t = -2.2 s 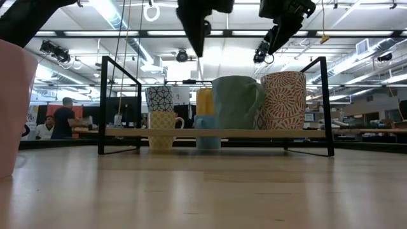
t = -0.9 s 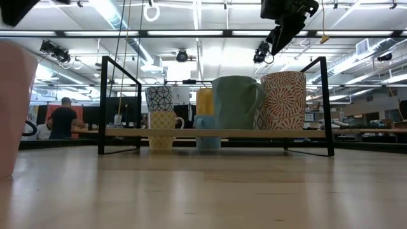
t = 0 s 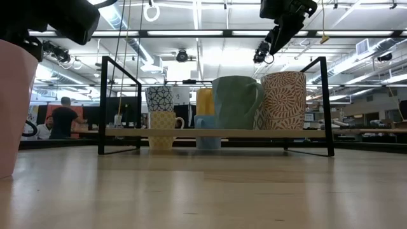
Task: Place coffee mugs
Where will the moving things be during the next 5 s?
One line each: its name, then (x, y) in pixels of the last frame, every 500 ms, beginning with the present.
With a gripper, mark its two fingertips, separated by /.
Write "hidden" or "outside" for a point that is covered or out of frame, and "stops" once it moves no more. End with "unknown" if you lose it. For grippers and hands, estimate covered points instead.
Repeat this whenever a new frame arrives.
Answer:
pink mug: (11, 107) (18, 103) (130, 39) (211, 27) (213, 57) (215, 90) (215, 99) (215, 103) (214, 107) stops
robot's left gripper: outside (3, 86)/(1, 83) (104, 33)/(104, 31) (200, 23)/(201, 22) (195, 58)/(196, 58) (200, 86)/(201, 85) (204, 95)/(204, 94) (203, 96)/(204, 96) (202, 97)/(204, 96) (205, 95)/(207, 95) (206, 95)/(206, 95)

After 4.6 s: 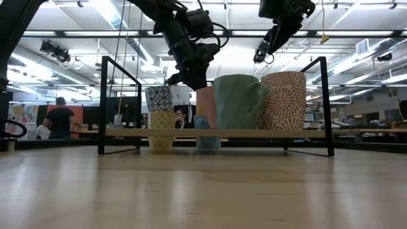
robot's left gripper: (206, 95)/(207, 95) (206, 95)/(207, 95) (205, 95)/(208, 93) (208, 91)/(212, 89) (185, 89)/(188, 87) (191, 93)/(195, 92) (198, 96)/(202, 96) (196, 97)/(200, 96) (197, 96)/(201, 96) stops
robot's right gripper: (273, 47)/(269, 53) (273, 47)/(269, 53) (273, 47)/(269, 53) (273, 47)/(269, 53) (254, 52)/(251, 56) (239, 82)/(237, 85) (234, 89)/(232, 92) (235, 92)/(233, 94) (236, 102)/(234, 103) (235, 101)/(233, 103) (240, 102)/(237, 104)

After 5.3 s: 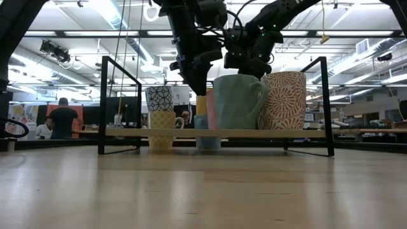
plain yellow mug: (209, 104) (209, 104) (209, 104) (209, 104) (209, 104) (209, 104) (209, 104) (210, 104) (207, 100) (198, 85) (189, 70)
robot's left gripper: (200, 94)/(203, 95) (195, 87)/(198, 88) (180, 72)/(182, 72) (170, 62)/(171, 59) (176, 59)/(177, 57) (177, 59)/(178, 56) (178, 58)/(179, 55) (178, 58)/(179, 55) (178, 58)/(179, 55) (178, 58)/(179, 55) (166, 64)/(167, 63)
robot's right gripper: (239, 103)/(237, 104) (237, 101)/(235, 103) (230, 85)/(229, 85) (219, 76)/(219, 76) (215, 79)/(214, 80) (214, 89)/(213, 89) (215, 91)/(214, 91) (214, 91)/(214, 91) (213, 90)/(213, 90) (210, 75)/(210, 75) (199, 53)/(198, 53)

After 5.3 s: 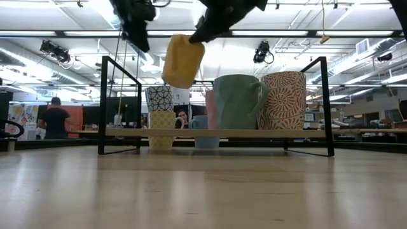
plain yellow mug: (183, 61) (187, 77) (191, 92) (194, 100) (195, 104) stops
robot's left gripper: (148, 52)/(149, 51) (130, 63)/(132, 60) (128, 66)/(130, 63) (132, 63)/(133, 60) stops
robot's right gripper: (191, 39)/(190, 40) (191, 52)/(190, 53) (195, 70)/(195, 71) (199, 80)/(199, 81) (200, 81)/(199, 81) (201, 80)/(199, 82) (201, 77)/(197, 80) (191, 66)/(189, 68) (195, 75)/(193, 76) (193, 80)/(190, 81) (193, 82)/(190, 83)

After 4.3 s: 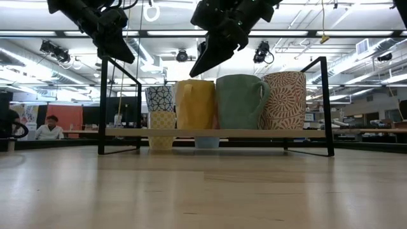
robot's right gripper: (195, 74)/(192, 76) (193, 83)/(190, 84) (192, 80)/(189, 82) (185, 68)/(183, 68) (195, 61)/(196, 61) (216, 86)/(219, 88) (214, 95)/(217, 96) (209, 84)/(212, 86) (208, 104)/(211, 105) (210, 114)/(214, 115) (213, 117)/(217, 118)

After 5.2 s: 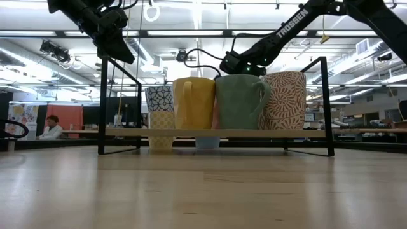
robot's right gripper: (214, 120)/(218, 121) (215, 121)/(217, 122) (212, 119)/(213, 120) (202, 103)/(203, 103) (191, 96)/(191, 97) (193, 100)/(194, 101) (198, 103)/(199, 103) (194, 94)/(195, 94) (194, 95)/(194, 96) (198, 99)/(199, 100) (198, 99)/(199, 99)

